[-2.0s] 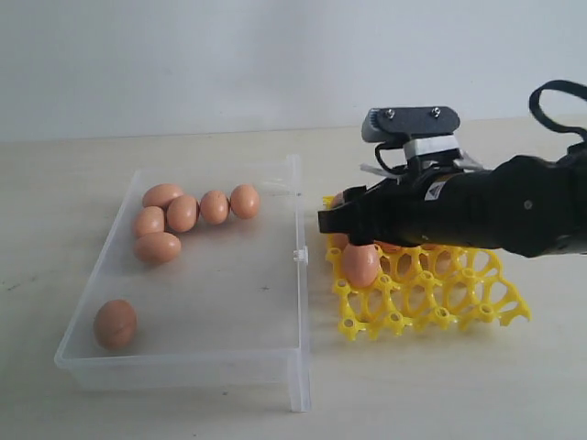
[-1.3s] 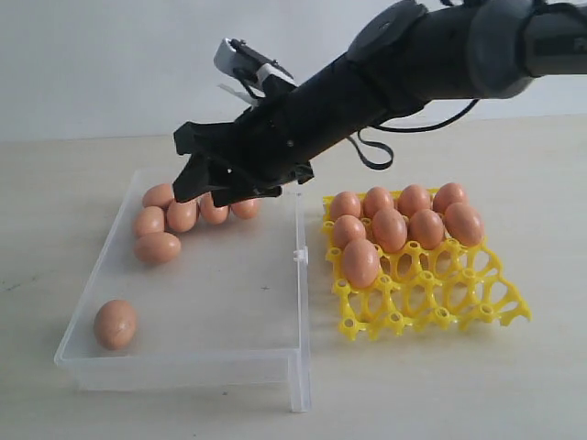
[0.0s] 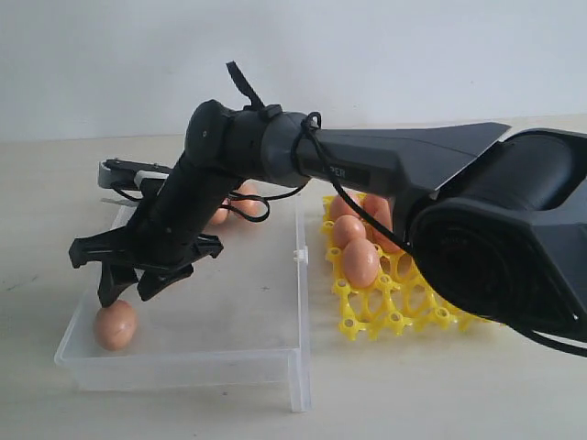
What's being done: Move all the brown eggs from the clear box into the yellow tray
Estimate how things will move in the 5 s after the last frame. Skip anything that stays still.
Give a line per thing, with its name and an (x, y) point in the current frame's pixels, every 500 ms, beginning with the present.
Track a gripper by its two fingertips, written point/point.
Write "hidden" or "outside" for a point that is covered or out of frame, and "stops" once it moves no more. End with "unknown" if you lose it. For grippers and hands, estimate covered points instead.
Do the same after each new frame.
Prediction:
brown egg: (116, 324) (115, 327) (114, 329) (120, 309) (131, 279) hidden hidden hidden hidden (400, 259) (400, 259)
robot's right gripper: (102, 297)/(143, 292) (90, 317)/(140, 313) (88, 325)/(137, 322) (85, 332)/(128, 329) (116, 242)/(158, 230) (334, 193)/(373, 183) (382, 235)/(421, 229) (383, 245)/(421, 241) (380, 237)/(425, 235) (322, 198)/(369, 193) (207, 269)/(216, 265)

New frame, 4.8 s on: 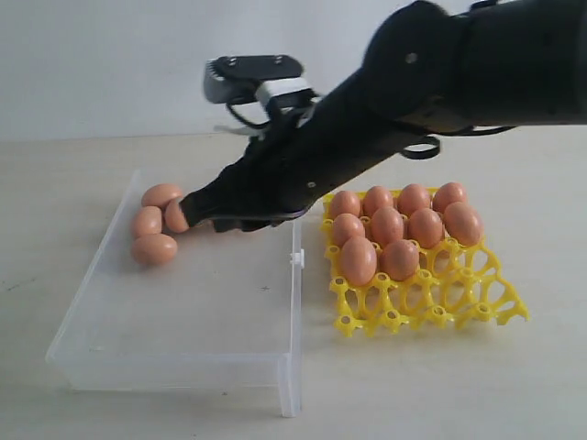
brown egg: hidden (214, 207) (220, 209) (220, 209) (220, 209) (220, 209) (221, 209) (222, 210) (212, 140) hidden hidden
brown egg: hidden (244, 202) (251, 202) (251, 202) (251, 202) (251, 202) (259, 203) (278, 205) (271, 210) (243, 200) (232, 202)
brown egg: (154, 249) (154, 249) (164, 258) (174, 270) (167, 264) (162, 258) (162, 259) (164, 272) (155, 269) (146, 264) (145, 263)
clear plastic box: (194, 281) (194, 281) (214, 281) stops
robot's right gripper: (212, 224)/(236, 215) (266, 278)/(269, 277) (292, 272)/(295, 269) (198, 141)/(222, 130) (183, 172)/(215, 165) (210, 193)/(245, 187) (202, 187)/(238, 183) (203, 210)/(234, 206) (182, 129)/(218, 125) (253, 109)/(296, 100) (402, 165)/(445, 158)

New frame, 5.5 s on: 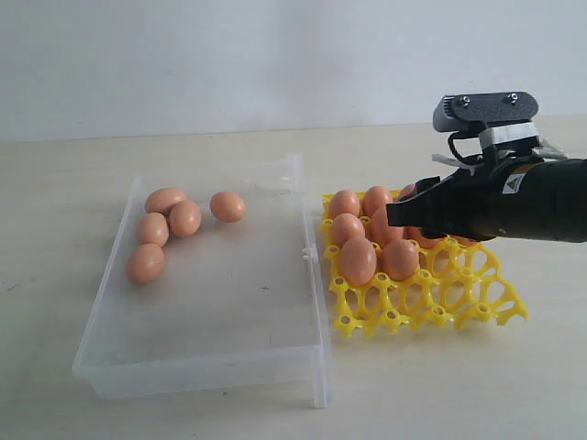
brown egg: (227, 207) (229, 206) (235, 203) (241, 200) (239, 201) (238, 202) (236, 203) (236, 202) (237, 201) (237, 202) hidden
robot's right gripper: (402, 207)/(443, 201) (413, 224)/(453, 220) (410, 243)/(449, 239) (410, 242)/(449, 238) (408, 222)/(453, 217) (404, 197)/(450, 193) (272, 190)/(295, 180) (207, 177)/(244, 152) (210, 189)/(247, 170) (201, 200)/(238, 182) (203, 223)/(238, 204)

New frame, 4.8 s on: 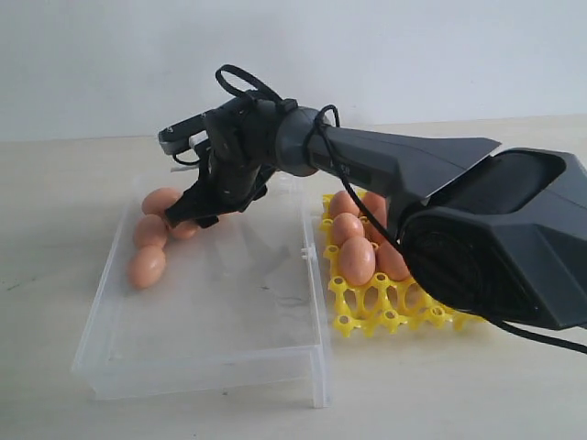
brown egg: hidden (215, 206) (212, 207) (211, 208) (212, 206) (210, 196) (194, 155) hidden hidden hidden hidden
brown egg: (146, 266) (156, 276) (144, 288) (138, 292) stops
brown egg: (150, 233) (150, 237) (151, 236) (150, 241) stops
robot's right gripper: (204, 221)/(239, 202) (196, 210)/(232, 192) (189, 195)/(220, 184) (184, 197)/(224, 184) (186, 207)/(225, 195) (190, 205)/(223, 196) (167, 148)/(204, 137) (284, 132)/(328, 122) (454, 190)/(497, 192) (460, 215)/(501, 218) (456, 231)/(497, 234)

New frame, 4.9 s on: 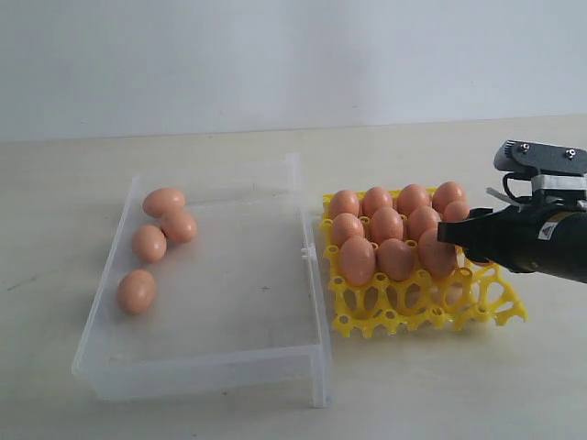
robot's right gripper: (457, 230)/(497, 234) (456, 223)/(496, 226) (450, 221)/(501, 226) (381, 175)/(430, 171) (157, 227)/(205, 215) (118, 265)/(166, 267) (120, 279)/(170, 282) (119, 277)/(168, 282) (128, 276)/(168, 274) (258, 206)/(300, 196) (345, 258)/(387, 251)

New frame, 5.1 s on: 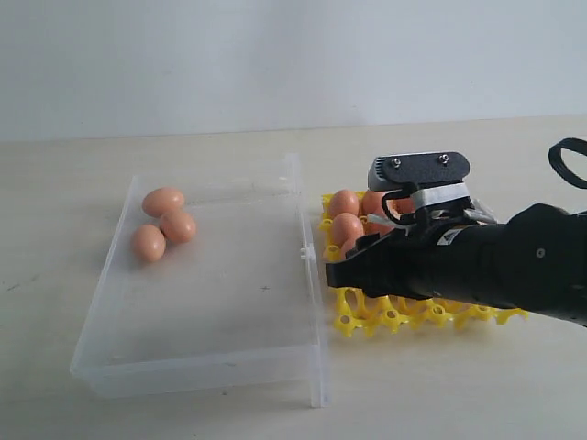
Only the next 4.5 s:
robot's right gripper: (347, 262)/(389, 255) (349, 276)/(390, 270) (340, 278)/(381, 274) (336, 268)/(383, 259) (297, 211)/(348, 202) (152, 184)/(185, 170) (159, 206)/(198, 189) (154, 208)/(193, 194) (155, 222)/(193, 210) (160, 233)/(193, 223)

